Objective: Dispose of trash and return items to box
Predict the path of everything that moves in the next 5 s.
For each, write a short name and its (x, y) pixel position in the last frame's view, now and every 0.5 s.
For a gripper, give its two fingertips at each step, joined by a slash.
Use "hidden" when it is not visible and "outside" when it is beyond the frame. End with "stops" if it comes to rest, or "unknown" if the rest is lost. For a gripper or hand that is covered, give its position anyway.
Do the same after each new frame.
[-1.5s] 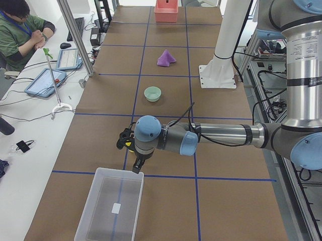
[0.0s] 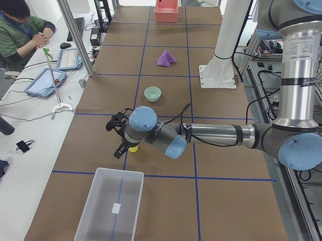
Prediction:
yellow cup: (132, 145) (132, 145) (132, 145) (132, 145) (132, 144) (133, 143) (129, 151) (121, 169) (112, 187) (118, 187) (124, 187)
left gripper: (116, 158)/(118, 155) (117, 156)/(119, 153) (117, 155)/(119, 151) (117, 153)/(119, 149) (120, 152)/(122, 149) (124, 151)/(125, 149) (121, 159)/(122, 157) (113, 176)/(114, 174) (104, 193)/(106, 191) (107, 195)/(109, 193) (110, 198)/(112, 195)

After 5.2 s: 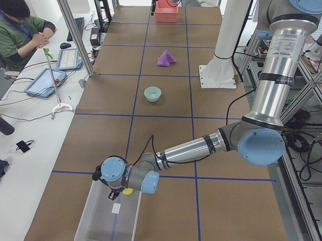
pale green bowl: (152, 94) (152, 94) (152, 94) (152, 94) (152, 94) (153, 93) (153, 90) (147, 100) (129, 128) (111, 156) (104, 173)
left gripper: (111, 199)/(113, 196) (109, 177)/(111, 174) (108, 155)/(110, 152) (123, 125)/(124, 122) (146, 103)/(147, 100) (154, 101)/(155, 99) (154, 98)/(155, 96) (147, 108)/(148, 106) (127, 141)/(129, 139) (107, 173)/(110, 172) (100, 191)/(104, 191)

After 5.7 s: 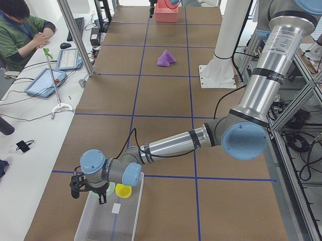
left gripper: (101, 204)/(105, 203) (102, 200)/(106, 199) (102, 197)/(105, 194) (102, 191)/(102, 187) (105, 173)/(106, 169) (108, 154)/(109, 150) (115, 155)/(117, 151) (124, 161)/(125, 158) (131, 168)/(132, 164) (136, 174)/(137, 171) (138, 178)/(139, 174)
right gripper: (151, 18)/(151, 17) (151, 18)/(151, 17) (150, 19)/(151, 18) (150, 19)/(151, 18) (151, 19)/(151, 18) (152, 19)/(152, 18) (155, 27)/(155, 26) (158, 36)/(159, 35) (162, 45)/(162, 44) (166, 52)/(166, 50) (165, 52)/(166, 50)

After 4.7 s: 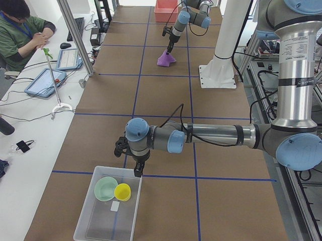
purple cloth: (166, 59) (164, 56) (162, 54) (161, 47) (160, 24) (160, 8) (163, 6) (165, 5) (165, 8) stops
right gripper: (167, 55)/(168, 53) (165, 50)/(165, 49) (162, 46)/(162, 45) (160, 43)/(160, 42) outside outside outside outside outside outside outside

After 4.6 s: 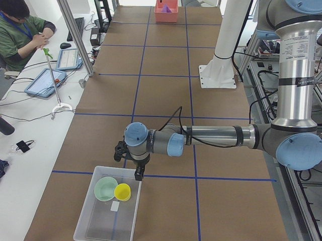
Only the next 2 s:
left gripper: (138, 181)/(139, 177) (142, 180)/(143, 176) (147, 178)/(147, 175) stops

